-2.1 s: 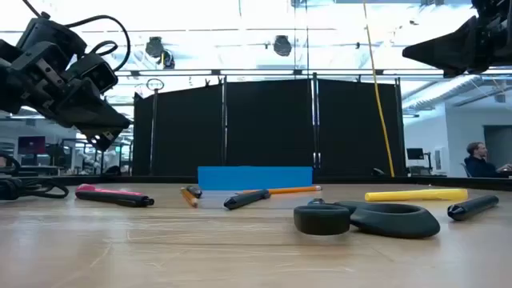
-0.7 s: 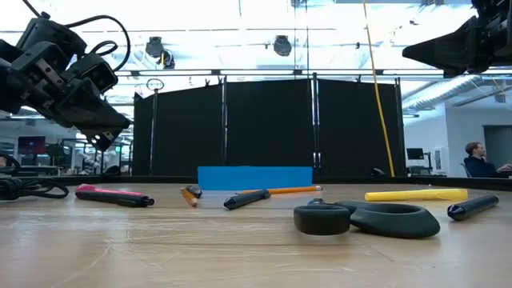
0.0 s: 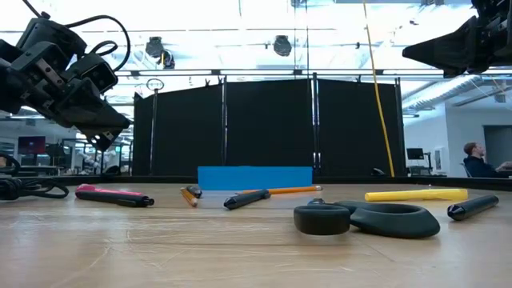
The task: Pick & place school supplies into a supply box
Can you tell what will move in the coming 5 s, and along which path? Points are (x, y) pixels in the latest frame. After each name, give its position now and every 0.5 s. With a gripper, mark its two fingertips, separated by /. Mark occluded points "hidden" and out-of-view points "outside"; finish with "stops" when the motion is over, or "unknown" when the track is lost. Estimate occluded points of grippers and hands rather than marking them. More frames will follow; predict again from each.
robot's left gripper: (120, 123)/(117, 120) (136, 120)/(134, 118) (153, 85)/(153, 82) (153, 84)/(152, 82) (152, 82)/(151, 80) (151, 96)/(150, 94) (149, 101)/(148, 98) (144, 109)/(143, 107) stops
robot's right gripper: (405, 63)/(404, 63) (405, 57)/(405, 58) (404, 51)/(404, 53) (402, 51)/(401, 52) (400, 50)/(400, 52) (401, 72)/(400, 74) (364, 14)/(363, 17) (333, 48)/(330, 55) (388, 143)/(382, 147) (398, 172)/(390, 172) (396, 182)/(388, 182)

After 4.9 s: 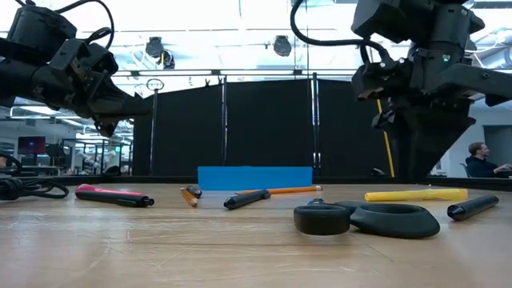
yellow highlighter: (417, 195) (417, 195) (417, 195) (417, 195) (422, 195) (420, 195) (409, 193) (381, 185) (339, 163) (293, 136) (276, 125)
robot's right gripper: (397, 182)/(389, 182) (400, 188)/(392, 188) (414, 205)/(406, 203) (412, 205)/(405, 204) (408, 205)/(407, 205) (403, 203)/(402, 203) (389, 196)/(388, 196) (366, 189)/(365, 188) (319, 167)/(319, 167) (278, 131)/(279, 130) (273, 120)/(274, 120)

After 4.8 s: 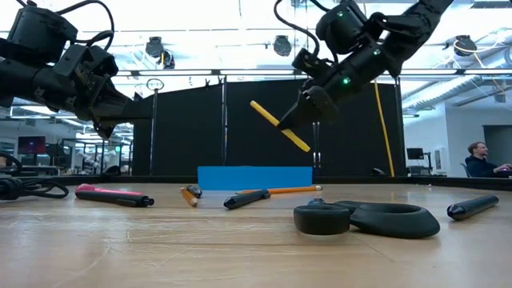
yellow highlighter: (280, 126) (270, 122) (258, 151) (259, 162) (264, 166) (261, 181) stops
robot's right gripper: (274, 123)/(275, 123) (265, 120)/(265, 120) (251, 152)/(252, 152) (260, 163)/(261, 163) (260, 164)/(260, 163) (260, 165)/(261, 163) (255, 162)/(256, 159) (247, 141)/(248, 138) (248, 117)/(249, 116) (256, 115)/(259, 121) (285, 97)/(287, 107)

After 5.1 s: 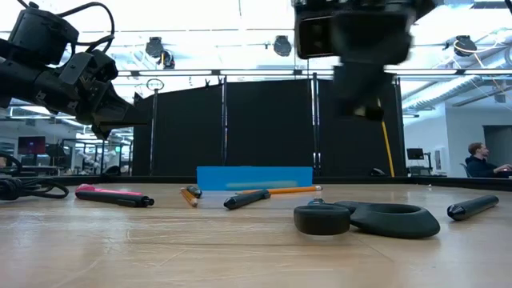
black pen: (473, 207) (473, 207) (473, 207) (473, 207) (473, 207) (478, 208) (483, 208) (482, 207) (479, 206) (475, 206) (431, 180)
robot's right gripper: (309, 100)/(311, 110) (437, 151)/(430, 157) (416, 173)/(409, 173) (430, 175)/(418, 175) (475, 177)/(441, 176) (483, 197)/(448, 194) (490, 218)/(454, 213) (479, 223)/(453, 219) (467, 222)/(461, 221) (447, 218)/(442, 217) (420, 188)/(417, 188)

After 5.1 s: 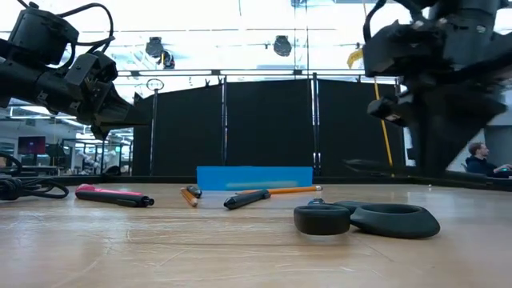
black pen: (421, 174) (350, 158) (305, 143) (280, 128) (264, 128) (261, 147) (266, 160) (266, 159) hidden hidden hidden
robot's right gripper: (407, 179)/(404, 179) (339, 162)/(338, 162) (294, 144)/(294, 144) (271, 126)/(271, 125) (257, 114)/(257, 113) (259, 150)/(259, 149) (263, 161)/(263, 159) (262, 160)/(263, 158) (262, 160)/(263, 158) (254, 152)/(256, 149) (245, 129)/(247, 126)

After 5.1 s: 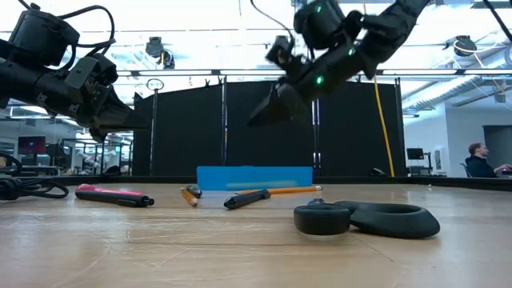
robot's right gripper: (243, 119)/(245, 116) (234, 86)/(235, 85) (239, 76)/(240, 77) (256, 78)/(256, 81) (311, 128)/(308, 132) (424, 125)/(411, 135) outside/(492, 164) outside outside outside outside

